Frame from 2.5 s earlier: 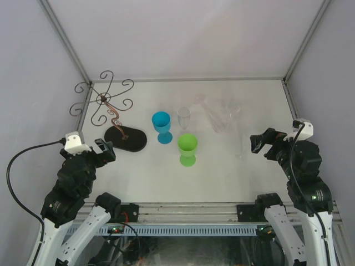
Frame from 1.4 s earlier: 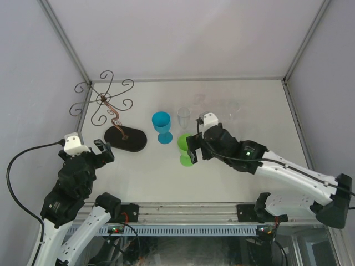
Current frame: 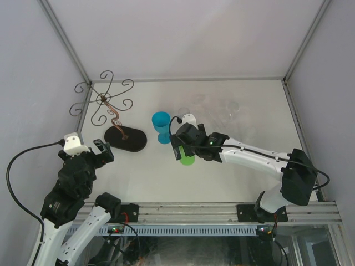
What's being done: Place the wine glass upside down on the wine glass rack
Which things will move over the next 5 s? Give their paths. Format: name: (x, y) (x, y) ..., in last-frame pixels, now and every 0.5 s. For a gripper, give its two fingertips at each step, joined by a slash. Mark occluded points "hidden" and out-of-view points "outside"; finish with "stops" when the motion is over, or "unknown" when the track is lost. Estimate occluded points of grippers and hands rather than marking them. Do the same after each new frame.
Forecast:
green plastic wine glass: (187, 149) (187, 148) (191, 145) (197, 141) (200, 140) (195, 139) (189, 143) (176, 151) (170, 155) (163, 160) (165, 162)
robot's left gripper: (85, 150)/(107, 143) (84, 150)/(106, 143) (87, 150)/(108, 144) (110, 146)/(130, 144) (149, 144)/(166, 146) (168, 143)/(177, 144) (171, 141)/(171, 141) (149, 145)/(149, 145) (139, 144)/(139, 144) (141, 146)/(141, 146) (145, 147)/(145, 147)
robot's right gripper: (178, 151)/(197, 143) (178, 148)/(196, 142) (181, 147)/(197, 141) (189, 144)/(204, 138) (196, 141)/(210, 137) (192, 140)/(204, 135) (190, 143)/(204, 136) (198, 146)/(215, 137) (203, 150)/(223, 142) (206, 152)/(223, 145) (180, 158)/(196, 147)

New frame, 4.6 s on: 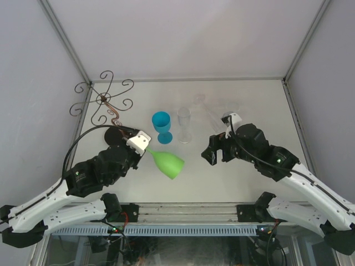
green plastic wine glass: (163, 160) (165, 162) (166, 160) (167, 157) (169, 161) (168, 161) (169, 163) (171, 167) stops
robot's left gripper: (142, 146)/(142, 146) (146, 147)/(146, 147) (146, 145)/(146, 145) (143, 144)/(143, 144) (149, 146)/(149, 146) (147, 145)/(147, 145) (148, 146)/(148, 146) (152, 149)/(152, 149) stops
robot's right gripper: (202, 155)/(218, 147) (177, 155)/(193, 145) (191, 144)/(210, 140) (197, 143)/(215, 140) (188, 150)/(204, 143) (170, 153)/(183, 144) (159, 159)/(168, 150) (154, 158)/(159, 153) (155, 159)/(159, 154) (155, 161)/(162, 154) (157, 160)/(162, 155)

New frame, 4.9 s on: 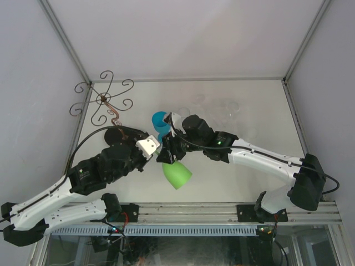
green plastic wine glass: (172, 168) (172, 168) (172, 168) (173, 164) (174, 159) (183, 160) (183, 158) (173, 156) (159, 153) (141, 144) (123, 136)
robot's left gripper: (153, 150)/(153, 150) (153, 150)/(153, 150) (153, 150)/(153, 150) (149, 147)/(152, 151) (143, 144)/(150, 151) (132, 137)/(141, 142) (114, 135)/(124, 138) (99, 142)/(109, 143) (87, 148)/(97, 149) (85, 154)/(94, 154) (83, 155)/(93, 155)
robot's right gripper: (157, 160)/(163, 155) (159, 158)/(160, 157) (159, 157)/(159, 157) (160, 153)/(161, 153) (164, 144)/(165, 144) (175, 145)/(176, 144) (177, 141)/(177, 140) (164, 143)/(164, 143) (151, 143)/(151, 142) (132, 134)/(132, 133) (116, 125)/(117, 124)

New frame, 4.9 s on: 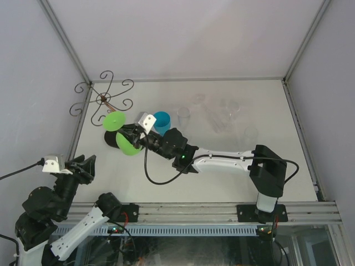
green plastic wine glass: (124, 136) (118, 133) (113, 130) (114, 130) (109, 128) (106, 131) (106, 134) (110, 132) (110, 129) (109, 132) (109, 132)
robot's right gripper: (117, 126)/(118, 125) (110, 121)/(110, 120) (107, 119)/(108, 118) (107, 119)/(108, 118) (103, 117)/(103, 116) (98, 122)/(99, 121) (99, 127)/(100, 126) (104, 123)/(105, 122) (106, 126)/(110, 120) (115, 135)/(123, 125) (128, 150)/(139, 135)

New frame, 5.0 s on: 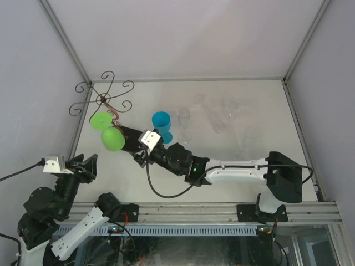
robot's left gripper: (83, 154)/(95, 154) (87, 151)/(99, 151) (99, 147)/(111, 148) (108, 147)/(119, 148) (109, 147)/(120, 148) (106, 147)/(117, 148) (105, 147)/(116, 148) (105, 147)/(116, 148) (105, 147)/(116, 148) stops
robot's right gripper: (129, 151)/(140, 136) (148, 157)/(164, 140) (167, 161)/(186, 147) (181, 152)/(200, 144) (169, 140)/(188, 132) (155, 136)/(174, 128) (152, 132)/(172, 126) (155, 127)/(174, 123) (152, 123)/(171, 120) (153, 123)/(169, 119) (152, 129)/(167, 124)

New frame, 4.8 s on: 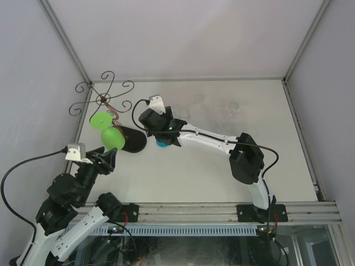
blue plastic wine glass: (160, 129) (163, 135) (171, 138) (181, 136) (180, 133) (179, 132) (177, 134) (176, 142) (170, 153) (162, 160) (166, 165)
robot's left gripper: (104, 147)/(115, 147) (102, 148)/(114, 149) (106, 146)/(118, 148) (125, 145)/(135, 150) (150, 147)/(160, 153) (151, 143)/(161, 147) (153, 142)/(157, 144) (151, 139)/(151, 139) (147, 147)/(147, 147) (138, 147)/(138, 147) (145, 151)/(145, 151)
robot's right gripper: (152, 127)/(167, 122) (156, 135)/(173, 129) (163, 138)/(180, 132) (177, 134)/(195, 130) (176, 131)/(193, 127) (179, 133)/(193, 127) (178, 134)/(191, 127) (175, 137)/(190, 129) (179, 139)/(195, 128) (174, 150)/(186, 139) (162, 161)/(170, 152)

